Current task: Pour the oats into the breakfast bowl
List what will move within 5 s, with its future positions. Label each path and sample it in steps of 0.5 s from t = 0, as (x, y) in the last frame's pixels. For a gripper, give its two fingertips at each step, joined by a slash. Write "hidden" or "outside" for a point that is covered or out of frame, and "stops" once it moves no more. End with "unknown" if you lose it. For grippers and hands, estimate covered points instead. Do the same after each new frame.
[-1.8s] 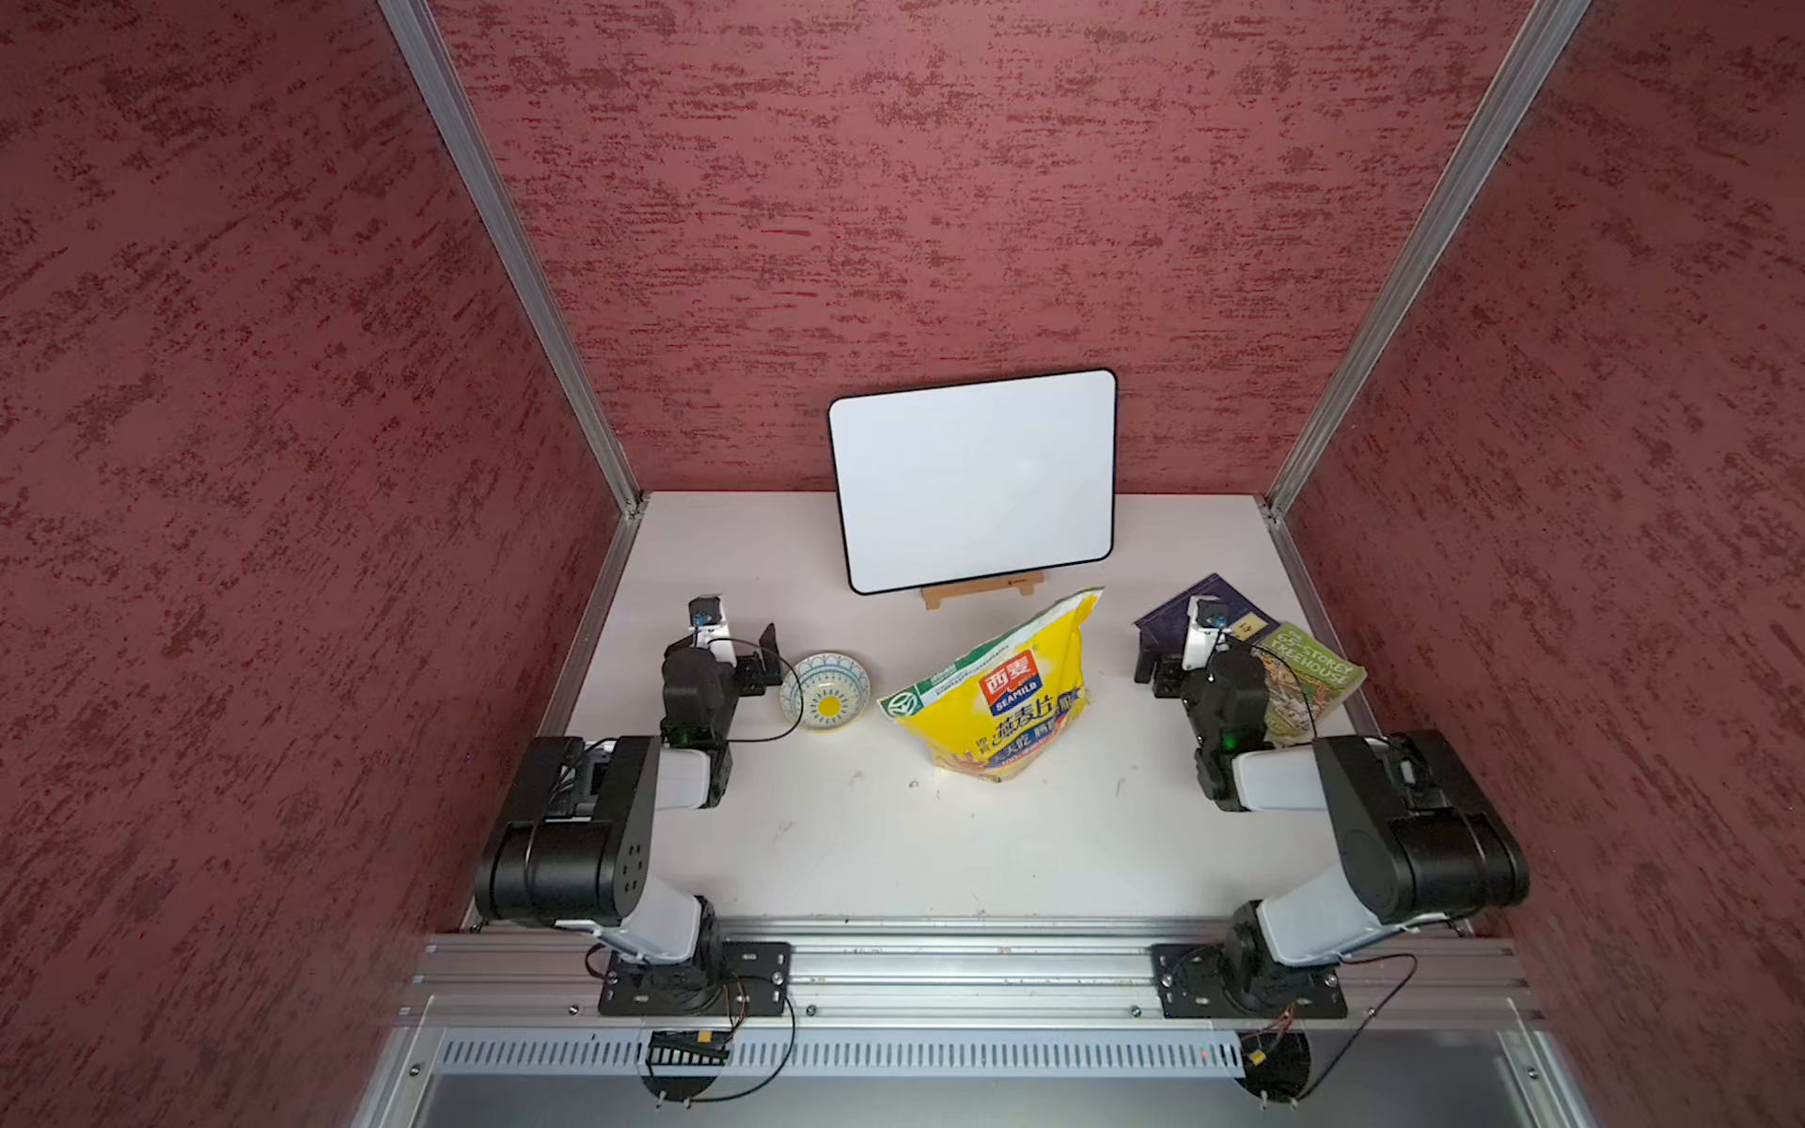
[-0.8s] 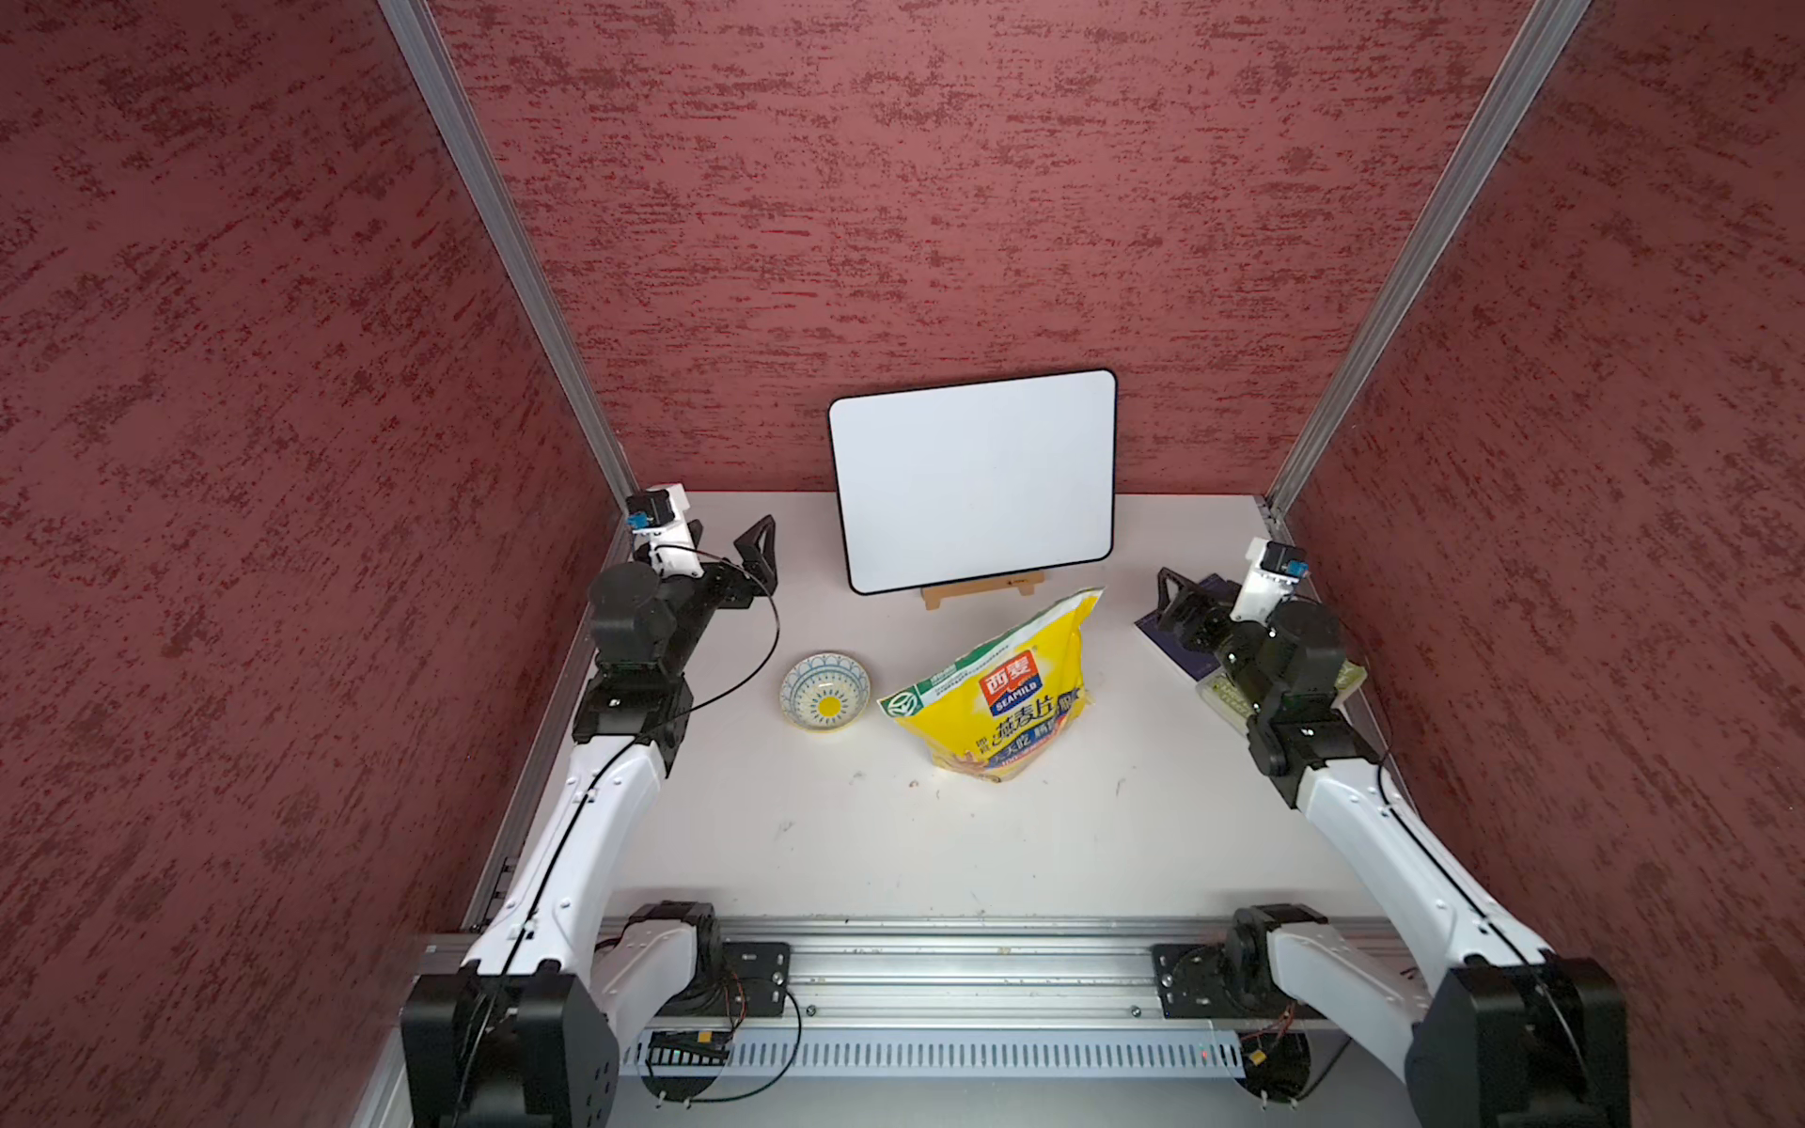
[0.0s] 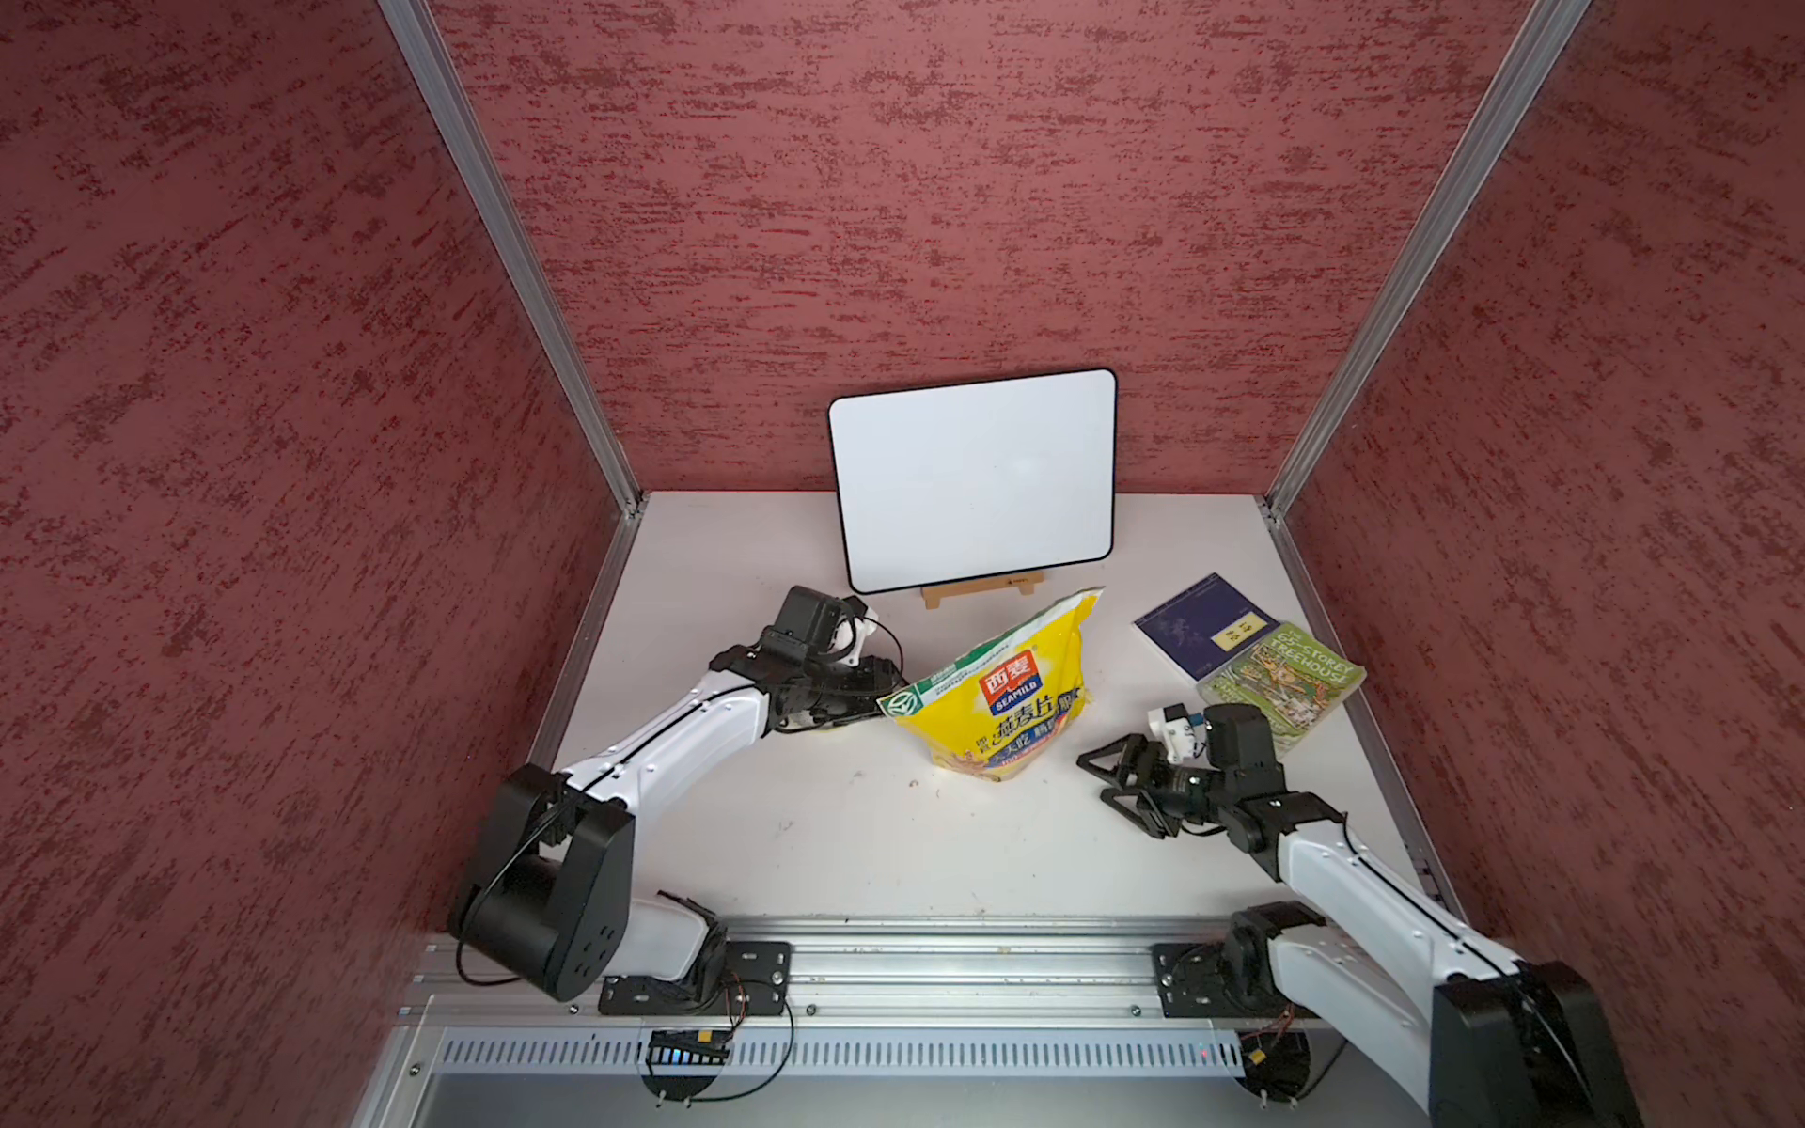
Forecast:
robot's left gripper: (886, 703)/(913, 697) (925, 738)/(952, 733) (954, 748)/(986, 746) (932, 655)/(968, 655) (1011, 632)/(1040, 637) (1015, 639)/(1034, 643) stops
robot's right gripper: (1077, 762)/(1100, 795) (1060, 715)/(1076, 741) (1045, 640)/(1063, 661) (1085, 610)/(1113, 625) (1066, 613)/(1091, 625) (1064, 618)/(1089, 629) (1056, 621)/(1081, 632) (1037, 623)/(1060, 634) (1023, 628)/(1046, 638) stops

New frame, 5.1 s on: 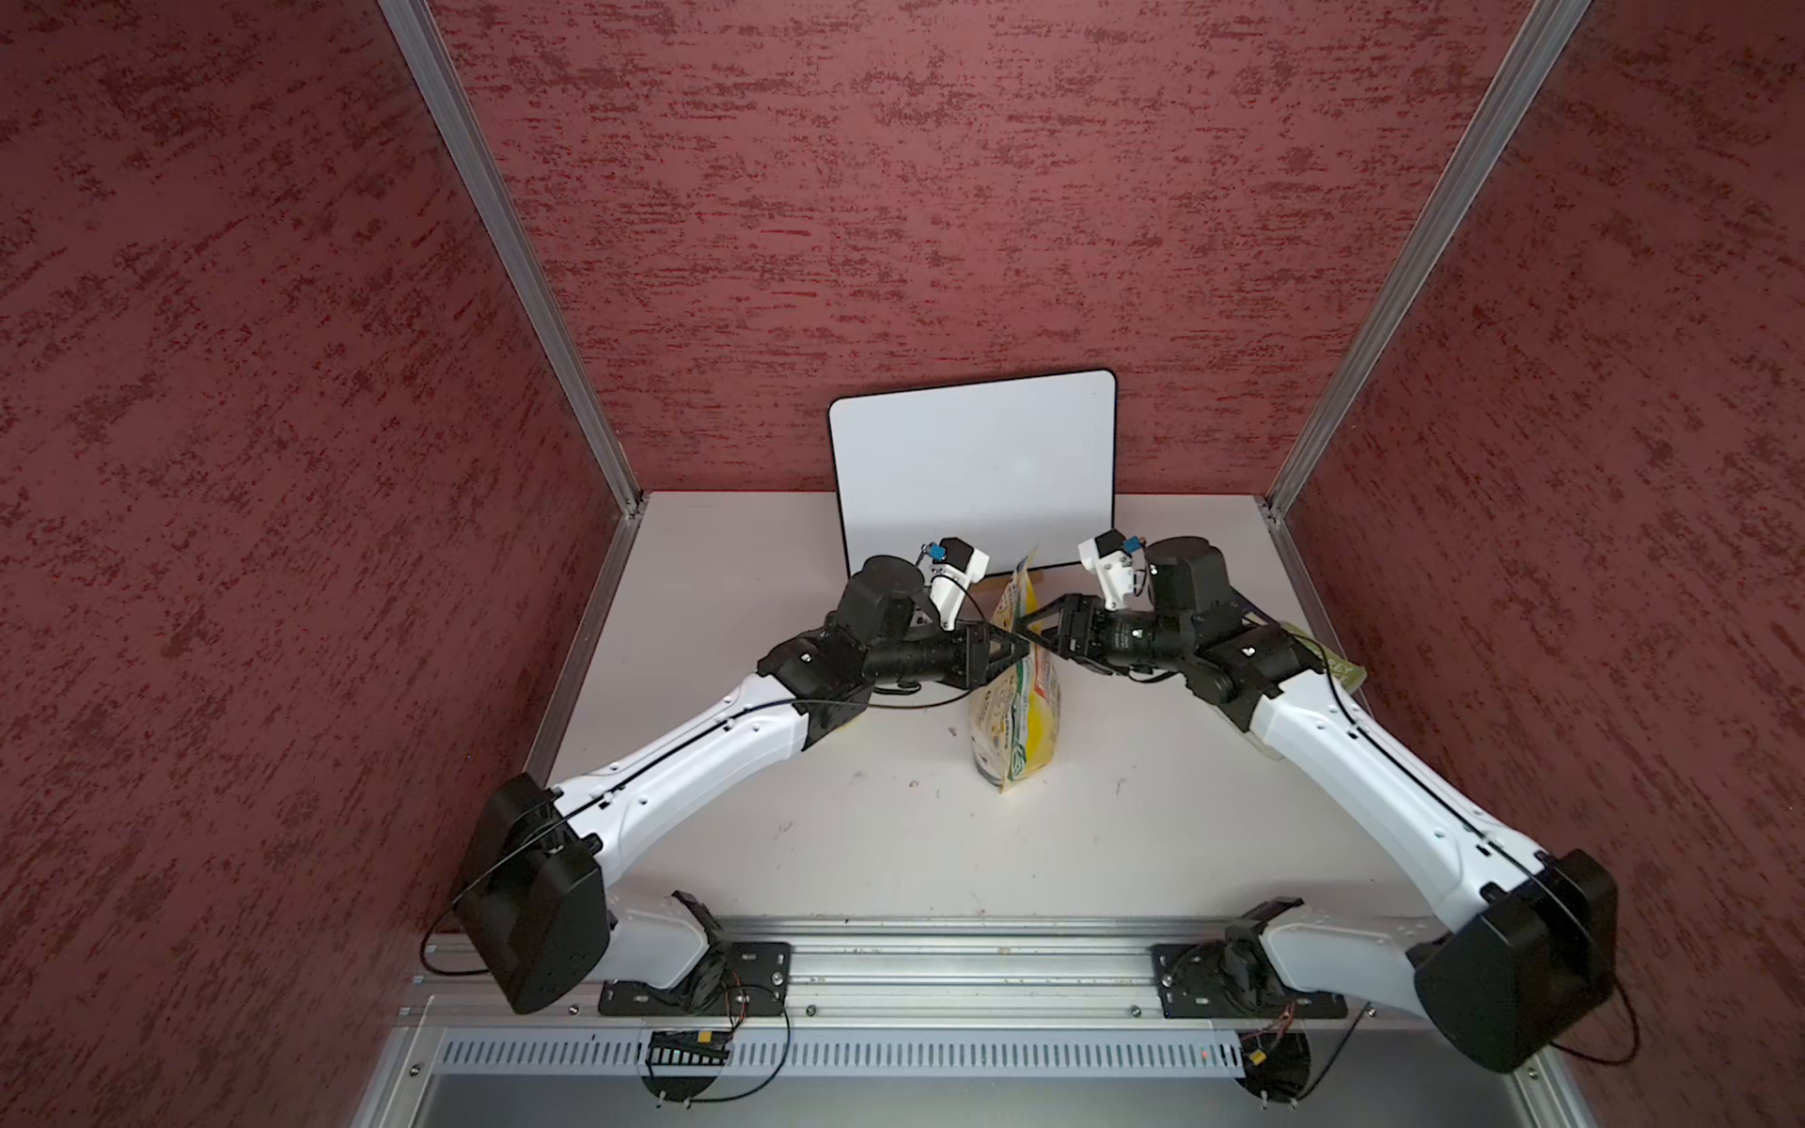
robot's right gripper: (1017, 626)/(1042, 637) (1020, 627)/(1046, 637) (1020, 627)/(1045, 638) (1020, 627)/(1045, 638) (1026, 649)/(1053, 655) (1015, 669)/(1046, 674) (1023, 668)/(1048, 671) (1038, 669)/(1041, 669) (1041, 667)/(1042, 667) (1042, 666)/(1043, 666) (1071, 660)/(1072, 660)

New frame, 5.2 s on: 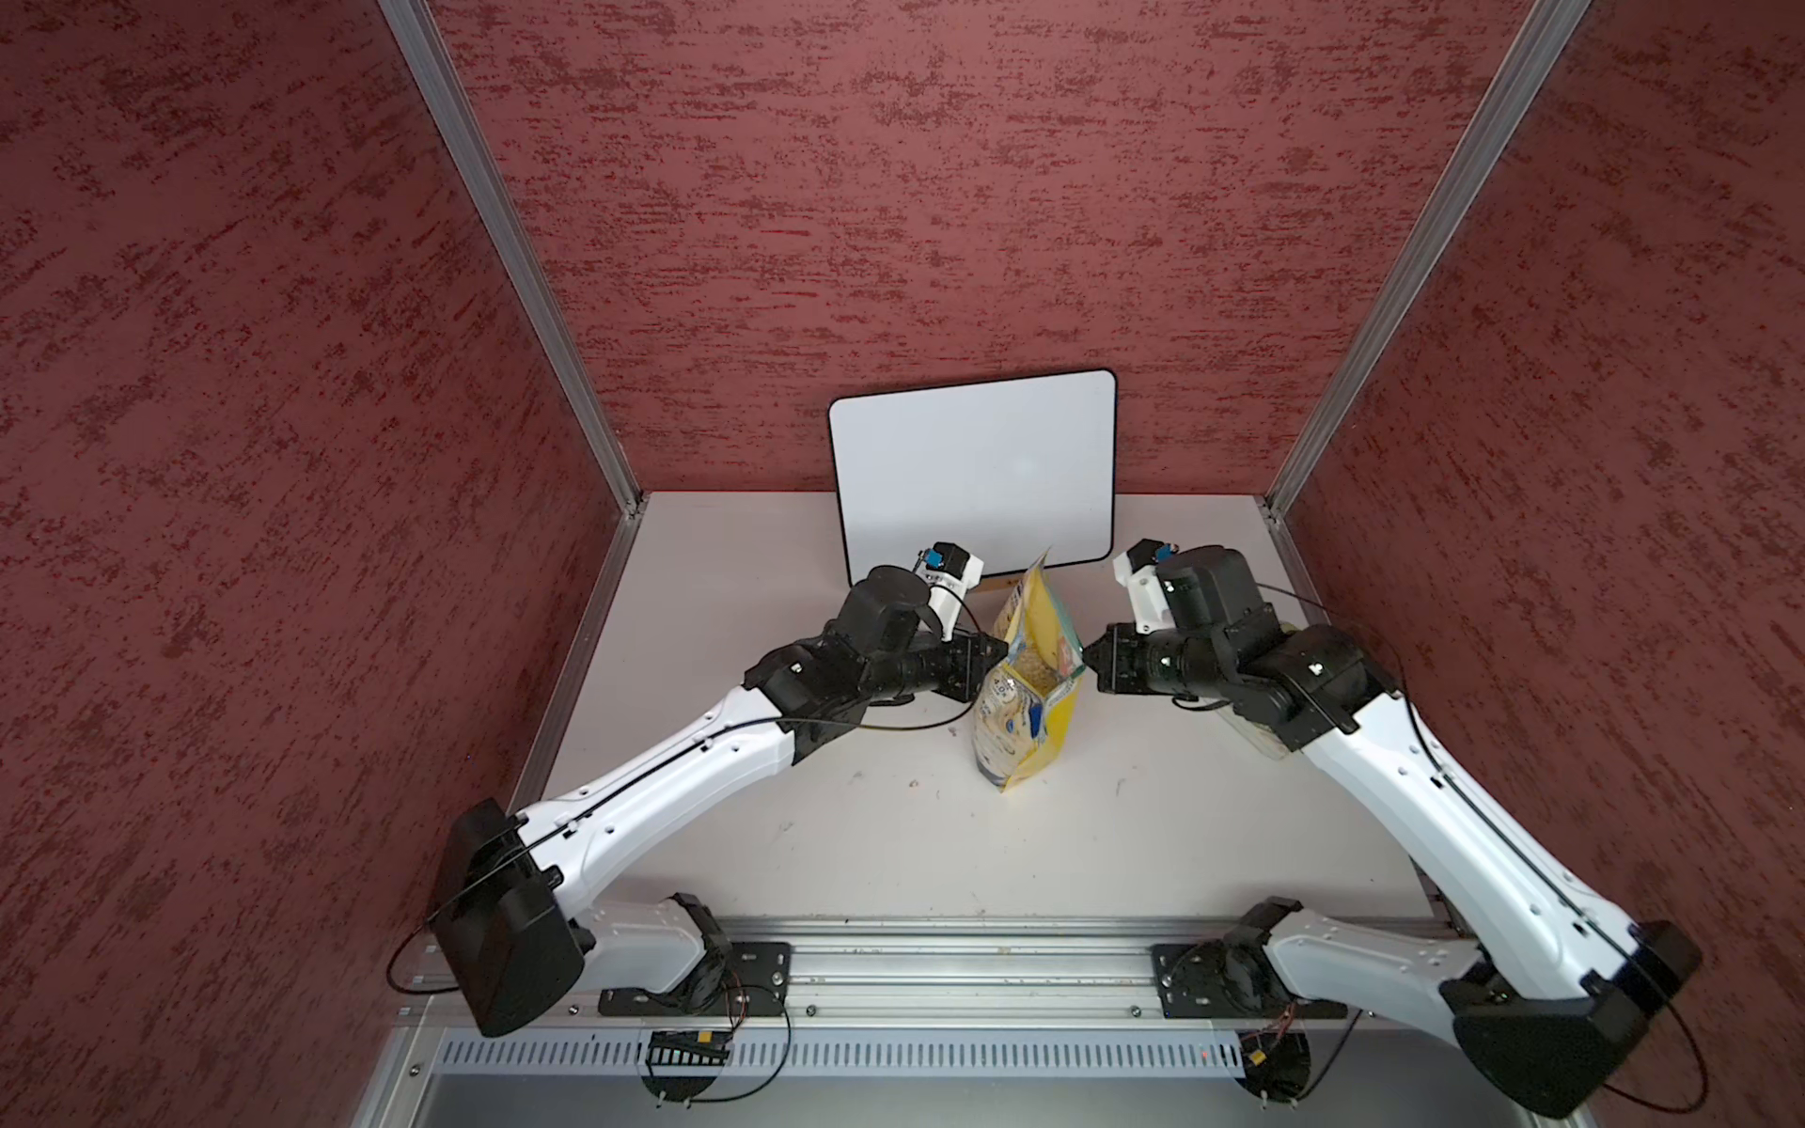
yellow bag of oats: (1027, 682) (1012, 677) (1015, 677) (1018, 677) (1015, 674) (1014, 675) (1013, 676) (1018, 674) (998, 674) (965, 677) (939, 663)
robot's left gripper: (1004, 648)/(1005, 649) (964, 622)/(965, 623) (966, 597)/(1007, 617) (972, 628)/(972, 628) (946, 602)/(949, 603) (916, 590)/(968, 620) (959, 697)/(997, 742) (985, 702)/(985, 702) (905, 636)/(906, 637) (871, 613)/(872, 614) (859, 595)/(860, 596)
robot's right gripper: (1089, 654)/(1090, 654) (1122, 643)/(1123, 643) (1046, 605)/(1092, 599) (1075, 616)/(1076, 615) (1105, 631)/(1108, 630) (1043, 597)/(1095, 573) (1006, 594)/(1041, 545) (1033, 584)/(1034, 583) (1072, 612)/(1074, 611) (1039, 642)/(1096, 626) (1006, 763)/(1050, 716)

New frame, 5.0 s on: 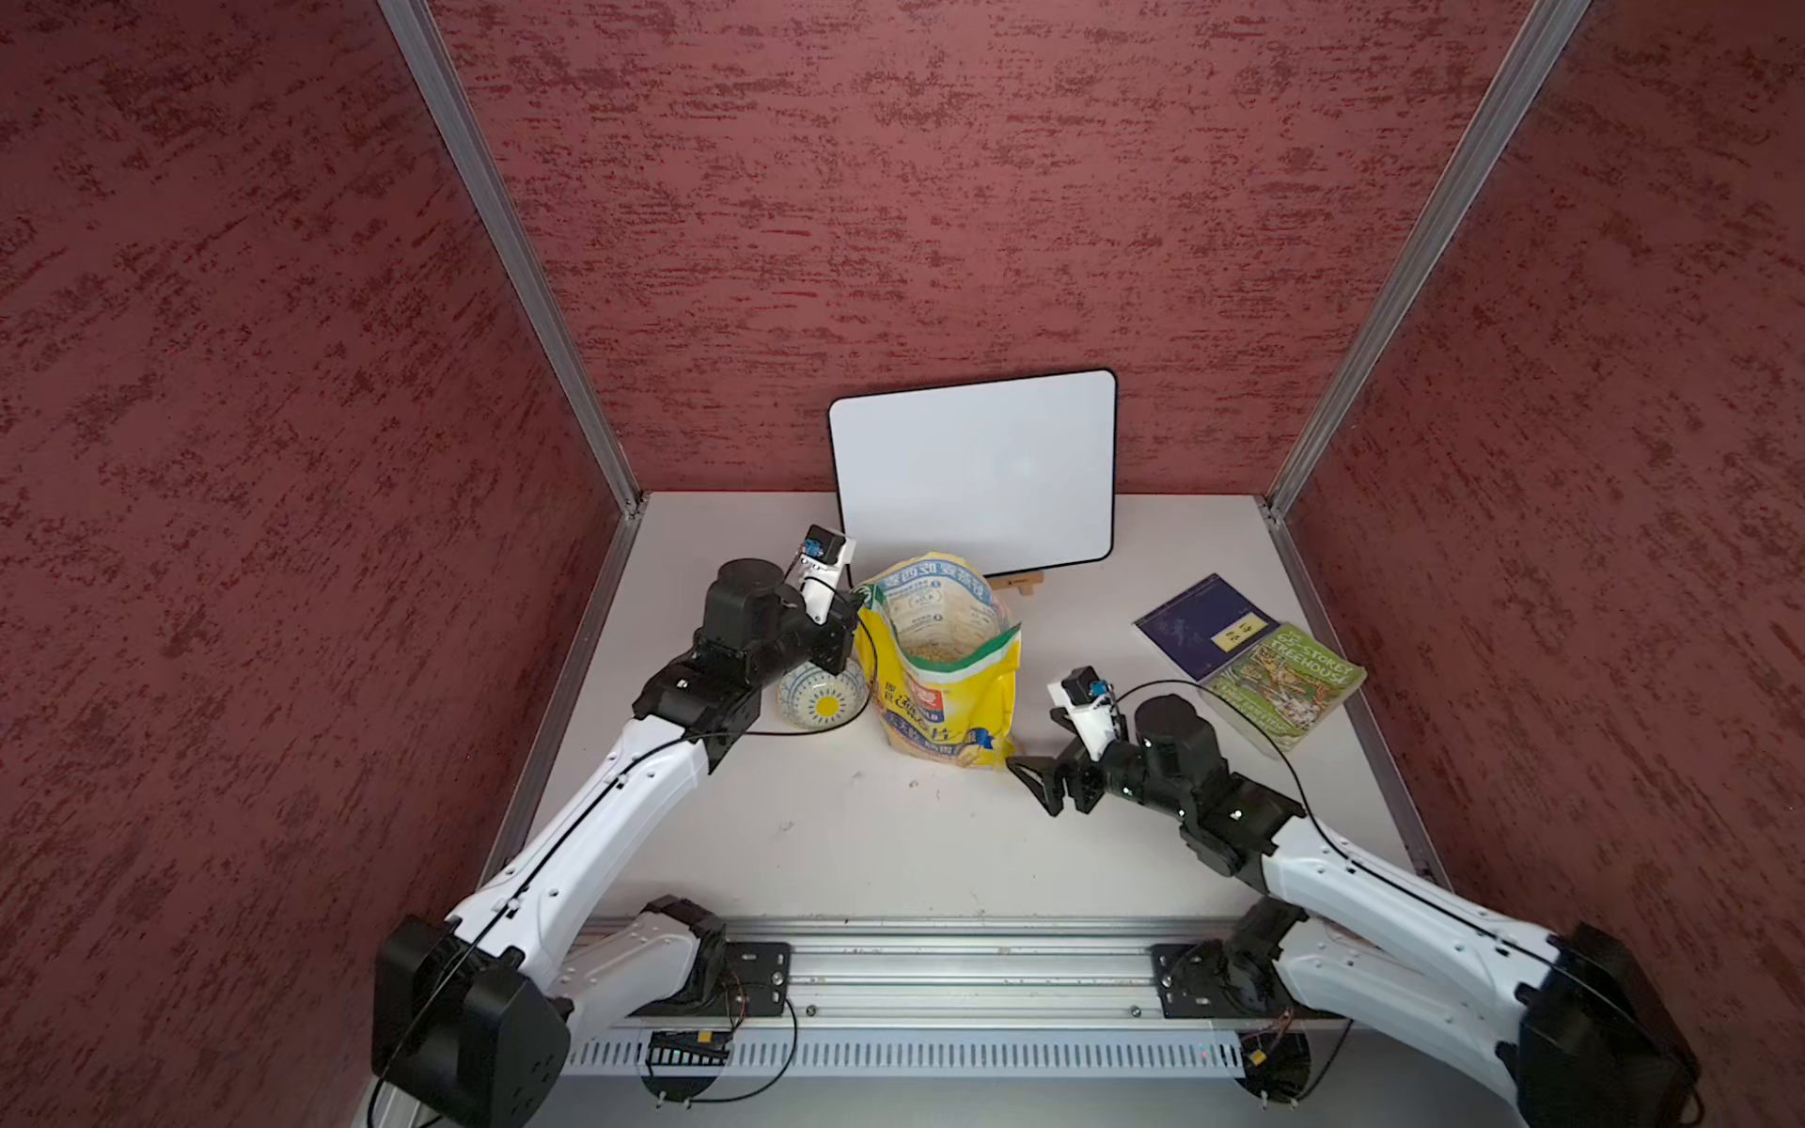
robot's left gripper: (859, 595)/(860, 596) (861, 590)/(862, 590) (860, 589)/(861, 589) (799, 578)/(852, 593) (758, 614)/(790, 604) (829, 607)/(855, 600) (861, 635)/(880, 631) (852, 631)/(873, 626) (760, 621)/(799, 607) (730, 696)/(771, 667) (759, 684)/(782, 665)
robot's right gripper: (1006, 763)/(1050, 717) (967, 762)/(1003, 703) (946, 756)/(982, 700) (939, 745)/(976, 690) (941, 748)/(978, 694) (942, 750)/(980, 695) (932, 746)/(970, 692) (944, 716)/(949, 708) (974, 719)/(979, 709) (1024, 730)/(1028, 718) (1054, 742)/(1055, 730)

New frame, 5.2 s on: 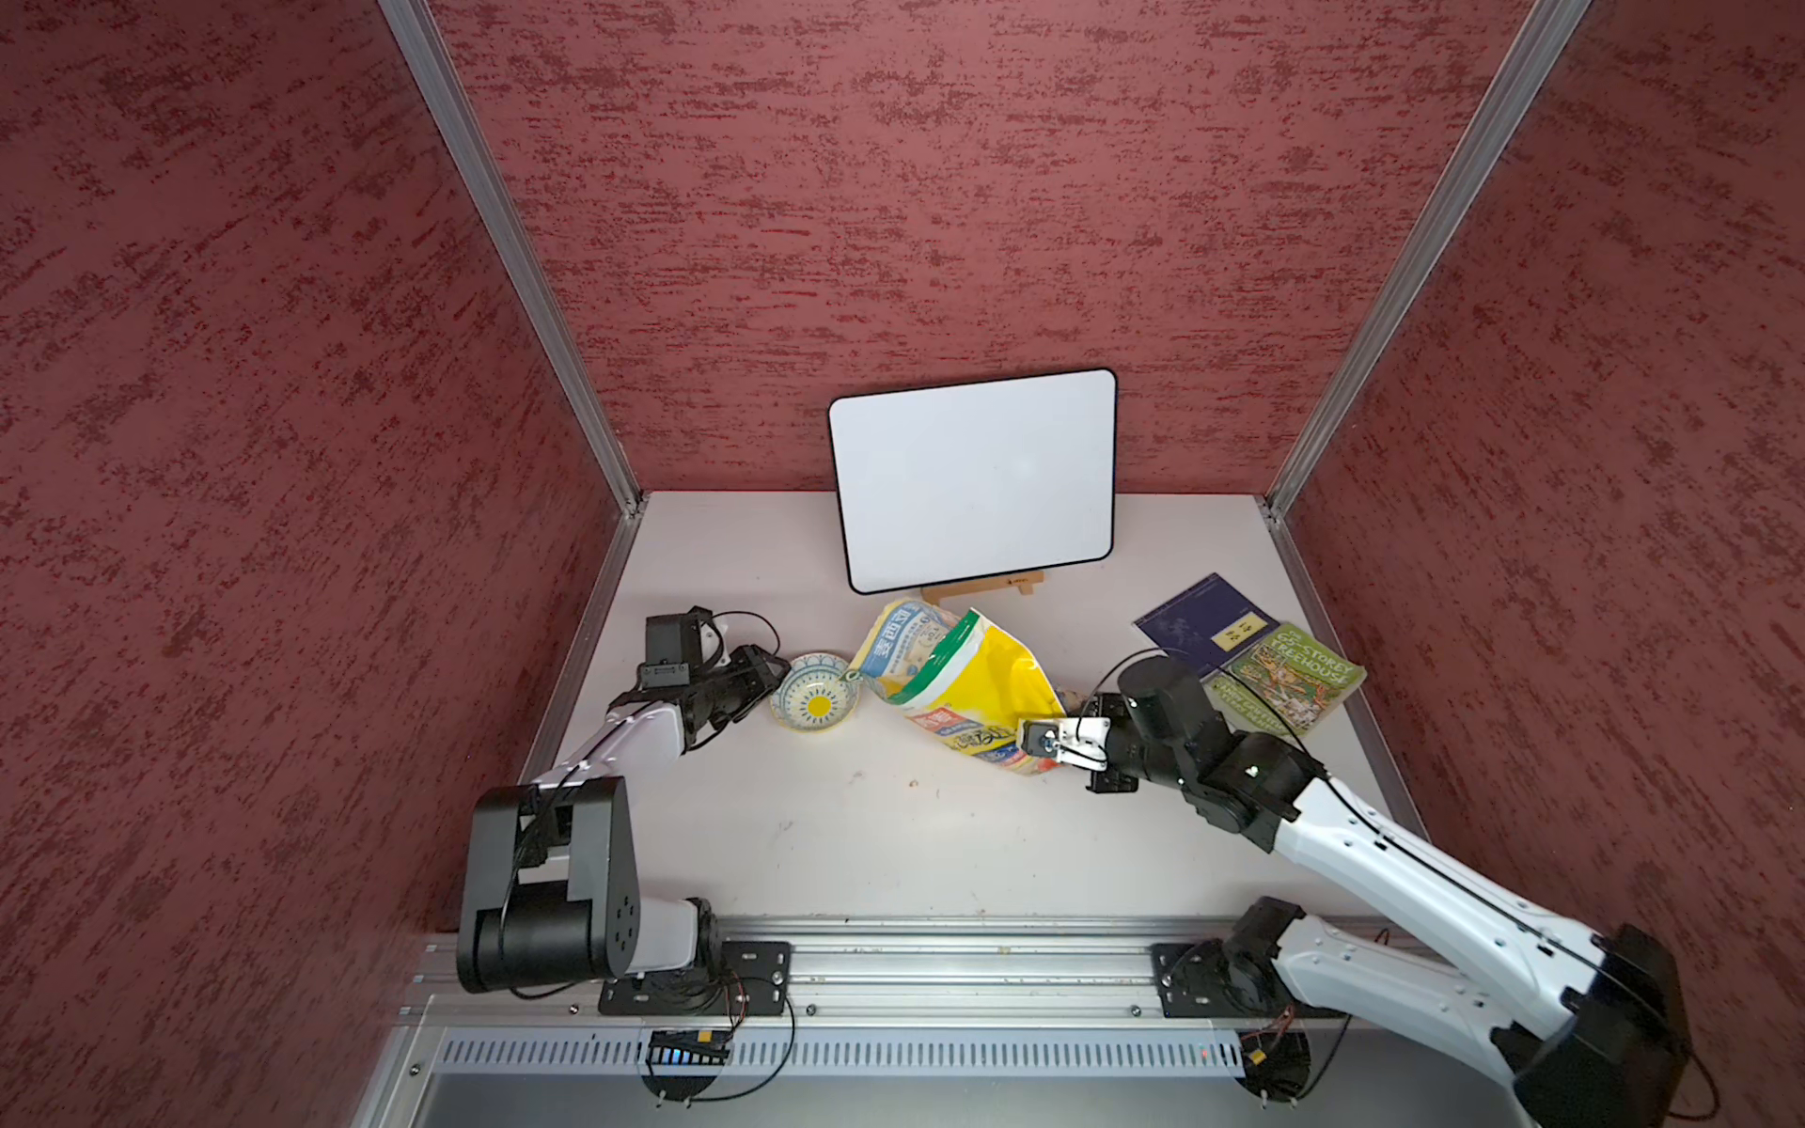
yellow bag of oats: (959, 685) (976, 671) (996, 663) (1010, 659) (1005, 647) (987, 632) (973, 624) (965, 620) (956, 623) stops
patterned breakfast bowl: (818, 691) (854, 691) (902, 694) stops
robot's left gripper: (770, 683)/(789, 667) (813, 683)/(831, 671) (863, 688)/(882, 677) (831, 657)/(858, 643) (820, 671)/(849, 659) (818, 674)/(847, 662) (815, 676)/(844, 664) stops
robot's right gripper: (1055, 733)/(1056, 720) (1079, 711)/(1078, 697) (1109, 686)/(1106, 673) (1123, 666)/(1118, 654) (1108, 630)/(1101, 619) (1087, 602)/(1078, 592) (1066, 588)/(1056, 580) (1059, 576)/(1049, 568) (1050, 580)/(1040, 573) stops

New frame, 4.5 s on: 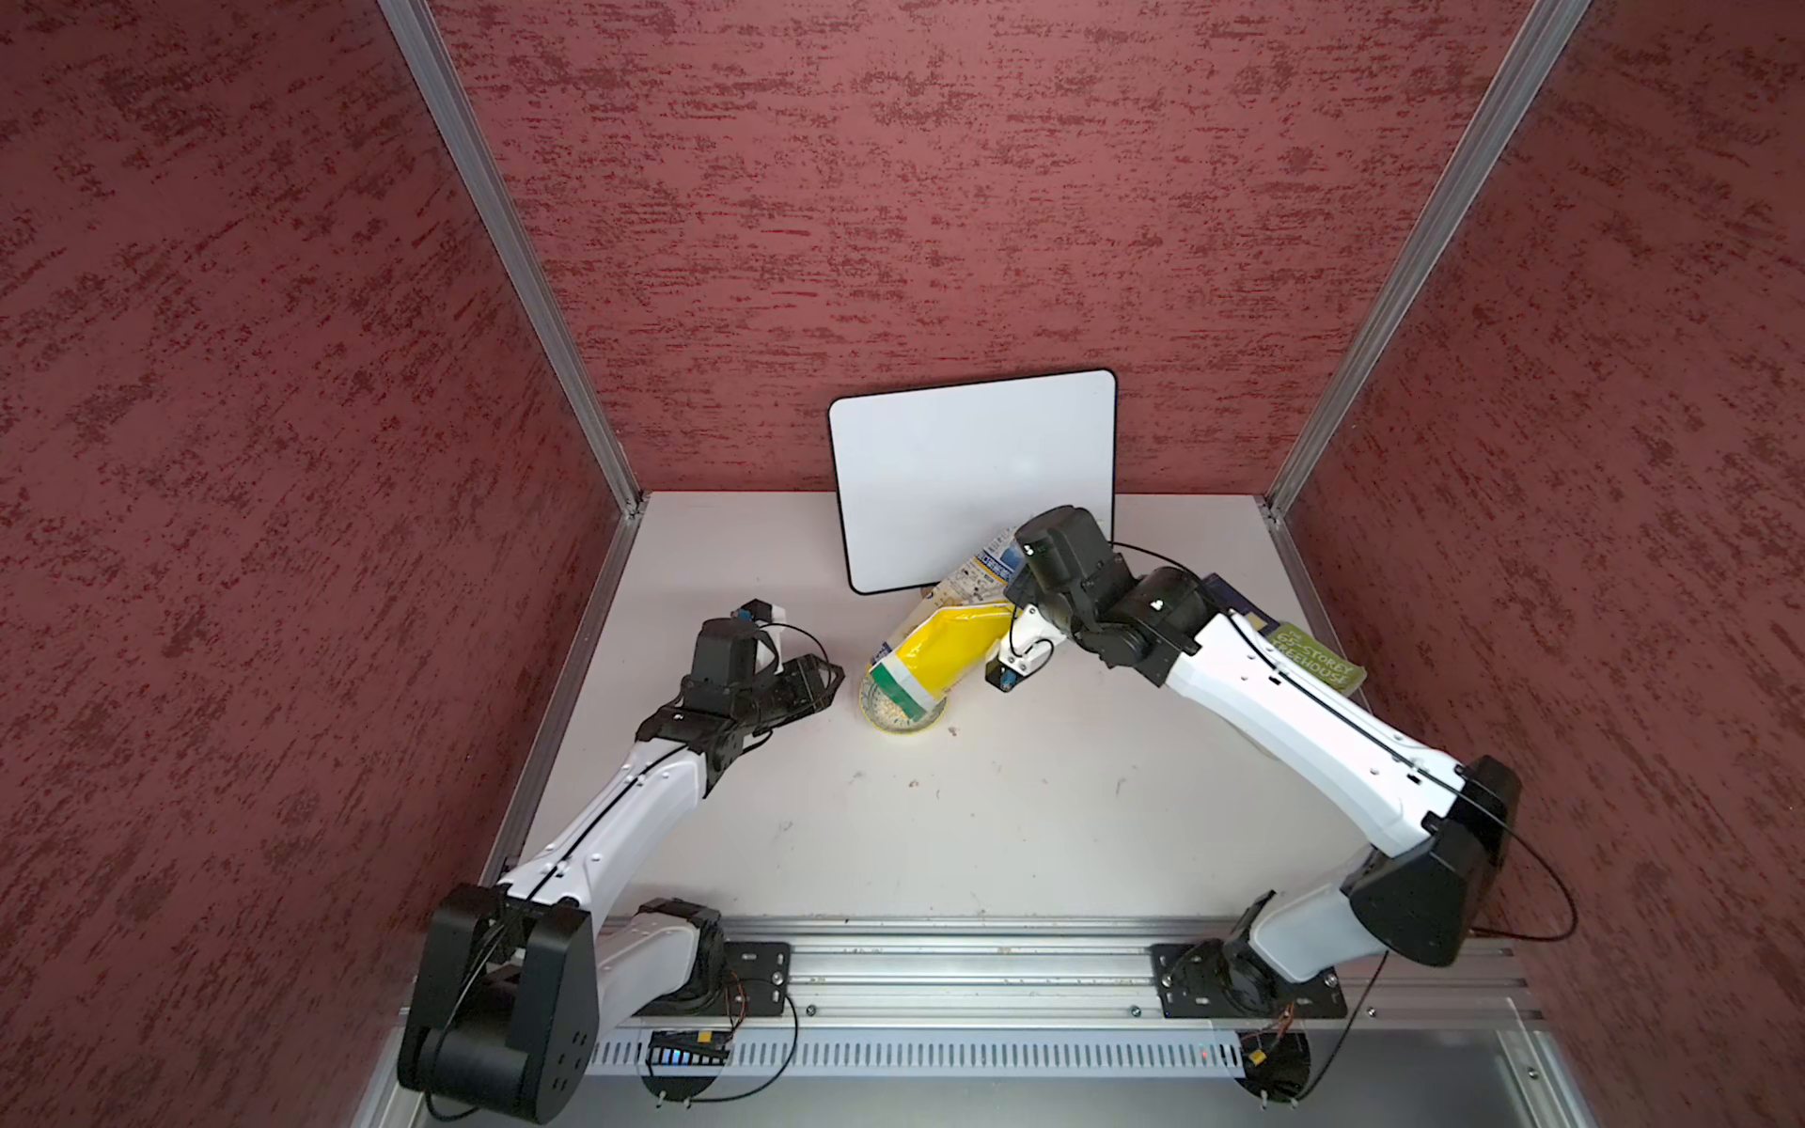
robot's right gripper: (1042, 579)/(1032, 572) (1043, 568)/(1033, 561) (1044, 564)/(1034, 557) (1045, 564)/(1035, 556) (1063, 566)/(1054, 557) (1080, 590)/(1071, 581) stops

